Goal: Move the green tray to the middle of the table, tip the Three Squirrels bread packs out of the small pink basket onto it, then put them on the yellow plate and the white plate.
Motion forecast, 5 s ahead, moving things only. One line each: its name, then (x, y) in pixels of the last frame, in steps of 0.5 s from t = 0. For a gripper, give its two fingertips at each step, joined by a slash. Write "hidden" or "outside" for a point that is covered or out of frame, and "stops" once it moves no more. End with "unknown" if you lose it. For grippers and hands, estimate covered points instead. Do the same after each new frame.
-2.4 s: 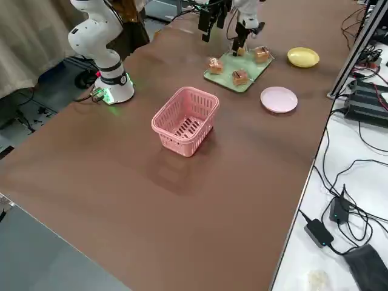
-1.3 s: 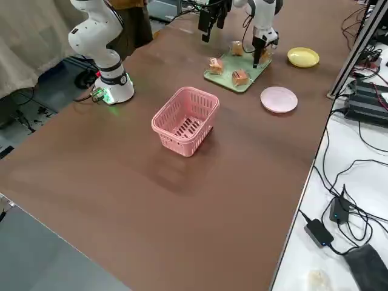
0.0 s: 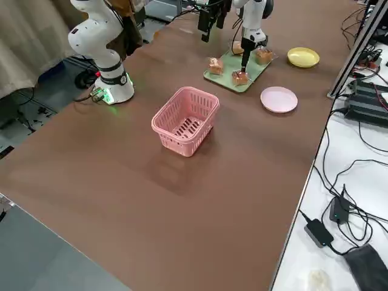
left gripper: (205, 41)/(219, 28) (205, 41)/(219, 28) (205, 41)/(219, 28) (205, 41)/(219, 28) (206, 41)/(220, 27) (206, 40)/(221, 27) (210, 42)/(224, 29) (228, 53)/(237, 40) (239, 62)/(244, 50) (239, 70)/(243, 58) (240, 78)/(243, 66)
right gripper: (242, 73)/(244, 71) (248, 68)/(250, 66) (254, 63)/(255, 61) (260, 58)/(261, 56) outside outside outside outside outside outside (264, 57)/(270, 49)

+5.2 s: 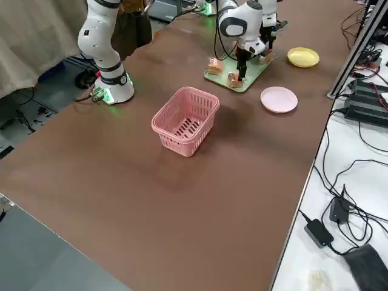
wrapped bread pack: (236, 79) (236, 80) (236, 81) (242, 77) (250, 74) (271, 77) (277, 83) (280, 89) (283, 96) stops
wrapped bread pack: (265, 56) (265, 56) (265, 56) (267, 54) (272, 49) (293, 35) (299, 39) (301, 46) (303, 53) stops
left gripper: (240, 81)/(242, 69) (239, 83)/(241, 74) (238, 85)/(239, 79) (244, 81)/(245, 74) (252, 78)/(253, 72) (273, 82)/(273, 75) (280, 86)/(278, 79) (284, 91)/(279, 83) (288, 96)/(280, 87) (280, 80)/(272, 71) (266, 63)/(261, 55)
right gripper: (264, 57)/(270, 49) (262, 59)/(267, 52) (259, 62)/(264, 55) (263, 58)/(267, 51) (270, 52)/(273, 46) (291, 38)/(294, 32) (297, 40)/(300, 33) (300, 46)/(303, 38) (303, 52)/(306, 43) outside outside

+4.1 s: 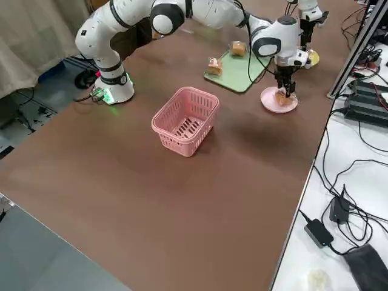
left gripper: (289, 97)/(280, 88) (278, 75)/(270, 67) (261, 64)/(257, 55) (237, 67)/(239, 57) (222, 69)/(227, 58) (216, 70)/(221, 60) (218, 72)/(222, 61) (220, 72)/(224, 60) (218, 72)/(223, 61) (216, 72)/(221, 61) (217, 73)/(220, 65)
right gripper: (303, 53)/(306, 44) outside outside (239, 50)/(246, 41) (238, 50)/(244, 42) (236, 52)/(241, 43) (234, 55)/(239, 46) (237, 54)/(242, 45) (239, 53)/(244, 44) (239, 52)/(245, 44) (235, 56)/(240, 49)

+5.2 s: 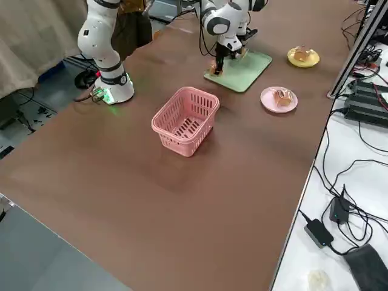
wrapped bread pack: (283, 97) (283, 97) (283, 97) (283, 97) (283, 97) (282, 97) (282, 97) (281, 98) (278, 98) (275, 98) (274, 97)
wrapped bread pack: (216, 69) (238, 67) (259, 71) (277, 78) (285, 81) (291, 84) (292, 87) (291, 89) (286, 89) (280, 90) (276, 89)
wrapped bread pack: (237, 53) (255, 45) (279, 33) (302, 24) (305, 35) (307, 44) (307, 47) stops
left gripper: (217, 74)/(219, 67) (238, 72)/(240, 65) (259, 76)/(261, 69) (278, 83)/(279, 75) (286, 86)/(286, 79) (293, 90)/(292, 82) (294, 92)/(293, 85) (294, 94)/(293, 87) (290, 94)/(288, 87) (286, 95)/(284, 88) (283, 94)/(281, 88)
right gripper: (233, 58)/(238, 52) (253, 48)/(256, 42) (278, 36)/(280, 30) (301, 28)/(303, 21) (303, 39)/(305, 32) (306, 48)/(307, 40) (306, 50)/(308, 43) stops

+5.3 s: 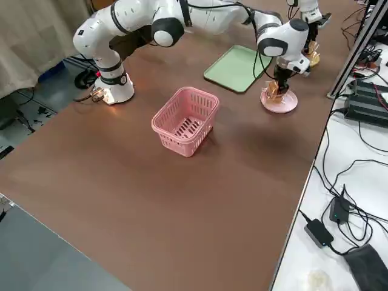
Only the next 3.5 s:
left gripper: (281, 94)/(279, 87) (282, 96)/(279, 87) (282, 96)/(278, 85) (284, 89)/(279, 76) (284, 80)/(278, 65) (274, 57)/(269, 42) (231, 38)/(237, 23) (213, 38)/(225, 23)
right gripper: (306, 52)/(309, 44) (306, 50)/(311, 42) (306, 46)/(313, 37) (311, 32)/(317, 23) (314, 21)/(320, 12) outside outside outside

